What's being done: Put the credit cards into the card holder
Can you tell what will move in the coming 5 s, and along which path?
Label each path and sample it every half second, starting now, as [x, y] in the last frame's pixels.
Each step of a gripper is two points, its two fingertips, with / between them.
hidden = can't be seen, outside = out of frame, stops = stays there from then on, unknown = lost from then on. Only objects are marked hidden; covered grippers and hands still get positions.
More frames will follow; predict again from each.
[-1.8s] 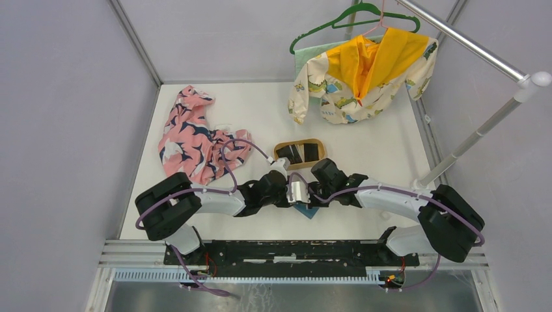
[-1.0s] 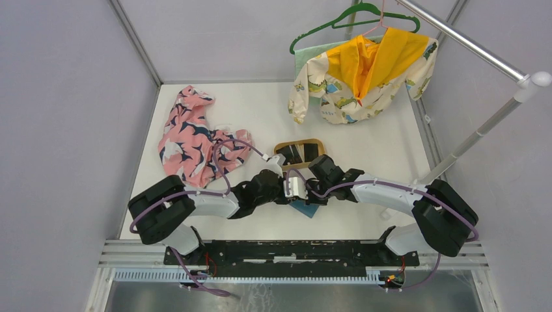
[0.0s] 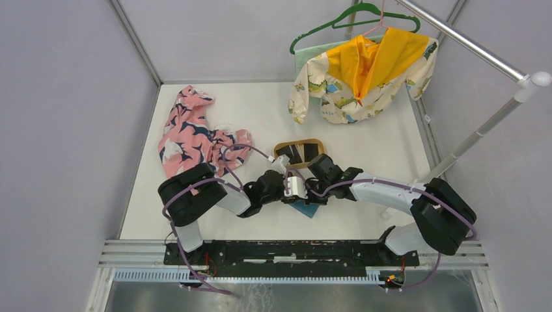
robot's left gripper: [309, 195]/[309, 195] [309, 195]/[309, 195] [308, 196]/[308, 196] [309, 197]/[309, 197] [309, 199]/[309, 199] [307, 198]/[307, 198] [299, 193]/[300, 192] [287, 199]/[287, 199] [291, 202]/[291, 202] [293, 201]/[293, 201] [296, 201]/[296, 201]
robot's right gripper: [307, 200]/[307, 200] [307, 200]/[307, 200] [308, 200]/[308, 200] [312, 199]/[311, 194] [309, 207]/[308, 201] [308, 202]/[307, 200] [306, 202]/[306, 198] [302, 199]/[300, 189] [302, 202]/[301, 195] [303, 197]/[303, 197] [304, 199]/[304, 199]

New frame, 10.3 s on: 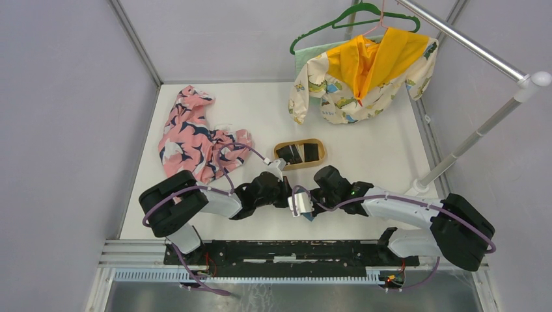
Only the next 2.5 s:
robot's left gripper: [301, 199]/[301, 199] [301, 199]/[301, 199] [301, 200]/[301, 200] [301, 200]/[301, 200] [299, 199]/[301, 199] [269, 169]/[287, 172]
robot's right gripper: [309, 202]/[309, 202] [309, 203]/[309, 203] [309, 204]/[309, 204] [309, 205]/[309, 205] [314, 204]/[309, 188] [336, 150]/[353, 128]

